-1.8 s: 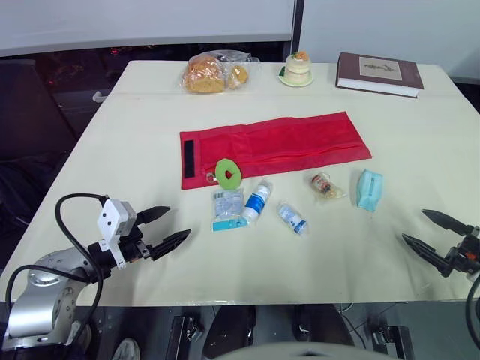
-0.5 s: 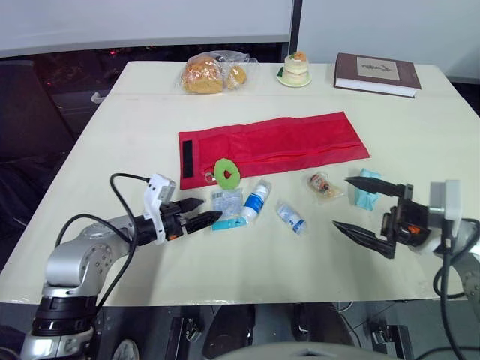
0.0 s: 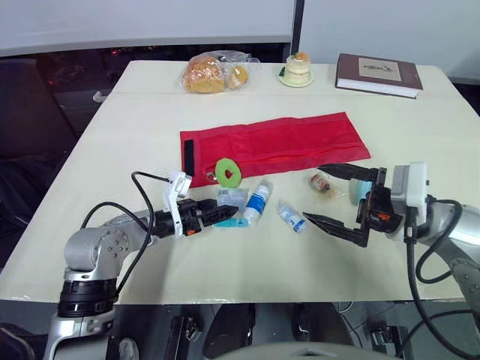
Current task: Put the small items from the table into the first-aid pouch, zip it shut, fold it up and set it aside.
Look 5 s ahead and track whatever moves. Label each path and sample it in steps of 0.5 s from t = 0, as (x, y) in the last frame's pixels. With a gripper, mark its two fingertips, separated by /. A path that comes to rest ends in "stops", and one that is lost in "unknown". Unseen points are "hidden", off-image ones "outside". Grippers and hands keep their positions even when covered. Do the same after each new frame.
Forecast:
red first-aid pouch: (273, 148) (273, 148) (273, 148) (273, 148) (273, 148) (273, 148) (273, 148) (273, 148) (278, 149) (290, 149) (302, 150)
clear packet with blue strip: (231, 207) (230, 193) (249, 173) (282, 152) (291, 151) (301, 153) (303, 153) (304, 153) (303, 157) (301, 166) (299, 175)
large white bandage roll with blue label: (257, 202) (257, 202) (257, 202) (257, 202) (257, 202) (257, 202) (257, 202) (257, 202) (259, 203) (264, 206) (269, 209)
left gripper: (231, 208)/(239, 209) (224, 193)/(229, 194) (239, 173)/(241, 173) (270, 155)/(272, 154) (258, 148)/(265, 148) (216, 134)/(235, 136) (211, 144)/(226, 146) (215, 160)/(223, 161) (225, 168)/(228, 168) (244, 164)/(248, 166) (263, 160)/(267, 164)
right gripper: (317, 167)/(302, 213) (318, 167)/(302, 209) (310, 163)/(288, 191) (292, 157)/(272, 163) (286, 157)/(282, 158) (295, 159)/(292, 160) (297, 159)/(294, 160) (298, 159)/(295, 160) (297, 162)/(294, 163) (296, 170)/(293, 171) (295, 178)/(291, 178)

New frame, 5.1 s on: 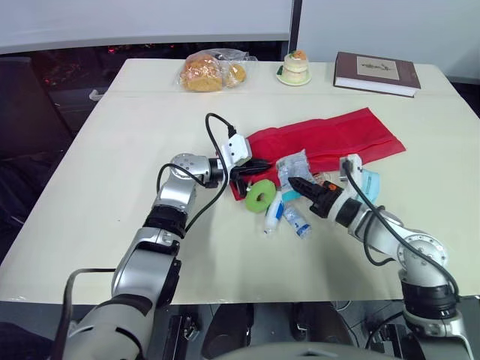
red first-aid pouch: (308, 151) (310, 152) (309, 152) (309, 153) (308, 153) (308, 154) (307, 153) (300, 154) (289, 154) (279, 155) (253, 158)
clear packet with blue strip: (295, 175) (282, 186) (272, 180) (269, 176) (265, 172) (262, 168) (258, 161) (248, 159) (234, 160) (221, 161) (195, 160)
left gripper: (269, 161)/(272, 165) (269, 161)/(273, 165) (270, 165)/(274, 167) (269, 165)/(272, 168) (267, 165)/(271, 168) (265, 165)/(269, 169) (264, 164)/(268, 168) (255, 164)/(259, 167) (241, 165)/(245, 168) (227, 166)/(231, 169) (199, 170)/(204, 173)
right gripper: (292, 177)/(288, 178) (278, 186)/(274, 187) (270, 178)/(267, 179) (272, 178)/(269, 180) (274, 178)/(271, 180) (275, 177)/(272, 179) (268, 167)/(265, 170) (283, 164)/(278, 169) (313, 165)/(306, 173) (343, 166)/(333, 178) (373, 163)/(352, 191)

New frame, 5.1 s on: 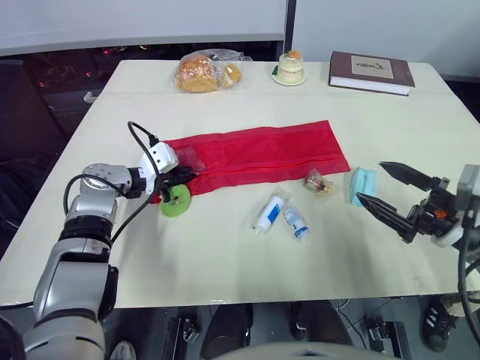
red first-aid pouch: (247, 158) (252, 158) (253, 157) (261, 160) (273, 169) (273, 172) (269, 167) (265, 162) (263, 159) (262, 157) (261, 155)
clear packet with blue strip: (189, 160) (191, 162) hidden hidden hidden (212, 166) hidden hidden hidden hidden (196, 149)
small white bandage roll with blue label: (296, 223) (299, 223) (299, 223) (300, 223) (301, 227) (301, 233) stops
wrapped tan elastic bandage: (319, 184) (322, 184) (322, 184) (324, 186) (328, 193) (330, 201) stops
light blue face mask: (363, 187) (366, 187) (367, 187) (369, 189) (375, 192) stops
left gripper: (193, 170)/(198, 174) (219, 139)/(227, 169) (242, 153)/(247, 164) (261, 164)/(265, 166) (275, 175)/(277, 178) (274, 179)/(276, 183) (270, 174)/(273, 178) (266, 169)/(269, 172) (262, 166)/(265, 169) (258, 165)/(261, 168) (254, 163)/(257, 166)
right gripper: (379, 163)/(355, 193) (371, 157)/(348, 192) (371, 156)/(346, 191) (371, 157)/(345, 192) (373, 159)/(348, 193) (375, 164)/(348, 198) (368, 175)/(344, 208) (362, 187)/(339, 219) (361, 186)/(338, 218) (364, 177)/(340, 209) (368, 168)/(341, 200)

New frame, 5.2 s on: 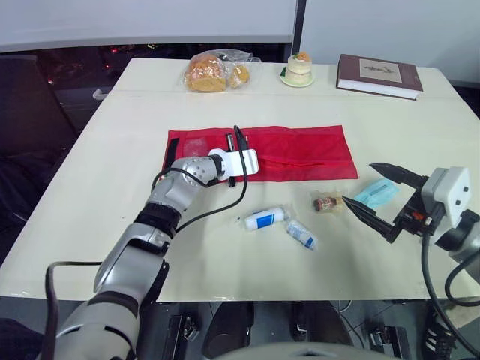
red first-aid pouch: (260, 155) (266, 157) (272, 159) (276, 161) (277, 164) (277, 162) (277, 162) (277, 161) (279, 162) (282, 167) (283, 167)
clear packet with blue strip: (196, 149) (200, 147) (205, 144) (208, 143) (210, 143) (210, 143) (209, 142) (210, 142) (211, 142) hidden hidden
large white bandage roll with blue label: (265, 219) (265, 219) (265, 219) (265, 219) (265, 219) (265, 219) (264, 218) (267, 211) (282, 186) (293, 172) (292, 171)
light blue face mask: (377, 195) (380, 197) (383, 199) (384, 200) (383, 201) (383, 201) (383, 200) (383, 200) (385, 200) (391, 199) (395, 199)
left gripper: (253, 163)/(255, 166) (256, 160)/(258, 163) (259, 157)/(261, 159) (261, 156)/(264, 159) (263, 158)/(265, 161) (263, 158)/(266, 161) (263, 157)/(266, 160) (264, 157)/(267, 159) (266, 158)/(269, 161) (272, 164)/(274, 167) (274, 164)/(277, 167)
right gripper: (369, 164)/(342, 196) (383, 168)/(361, 205) (397, 172)/(380, 213) (389, 175)/(376, 218) (348, 174)/(340, 217) (290, 185)/(289, 222) (276, 198)/(276, 219) (276, 205)/(276, 211) (291, 184)/(291, 189) (299, 171)/(297, 177) (292, 169)/(290, 175)

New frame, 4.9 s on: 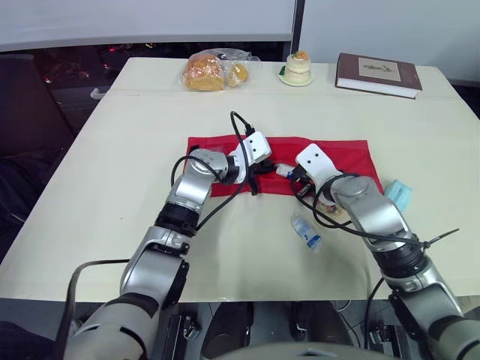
large white bandage roll with blue label: (293, 172) (289, 170) (293, 171) (291, 169) (280, 165) (280, 168) (280, 171) (279, 168) (277, 161) (275, 157) (273, 159)
left gripper: (275, 164)/(277, 167) (273, 164)/(276, 166) (277, 164)/(280, 166) (277, 163)/(280, 165) (282, 165)/(285, 168) (283, 166)/(286, 168) (284, 166)/(287, 169) (284, 166)/(287, 169) (284, 166)/(287, 169) (280, 166)/(284, 168) (275, 165)/(278, 167)
right gripper: (293, 169)/(290, 175) (289, 166)/(287, 174) (293, 166)/(290, 175) (288, 160)/(289, 174) (279, 154)/(277, 179) (286, 158)/(276, 178) (289, 172)/(280, 182) (286, 177)/(283, 180) (280, 171)/(277, 174) (300, 171)/(296, 176) (365, 177)/(351, 196)

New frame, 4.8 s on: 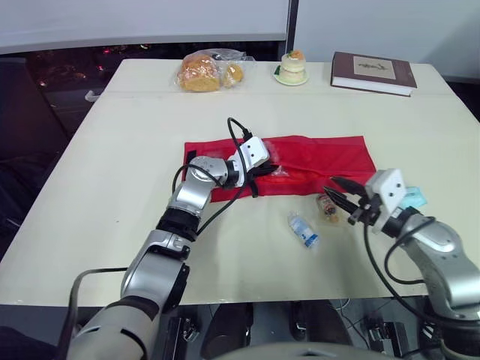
small white bandage roll with blue label: (304, 230) (307, 230) (307, 230) (307, 230) (307, 230) (307, 230) (307, 230) (306, 231) (304, 216) (301, 195) (299, 179)
right gripper: (330, 177)/(323, 187) (419, 177)/(393, 210) (441, 178)/(417, 215) (464, 178)/(442, 220) (428, 200)/(406, 237) (369, 215)/(349, 248) (329, 221)/(311, 250) (318, 231)/(309, 242) (313, 218)/(308, 224) (309, 199)/(305, 204) (306, 183)/(302, 188)

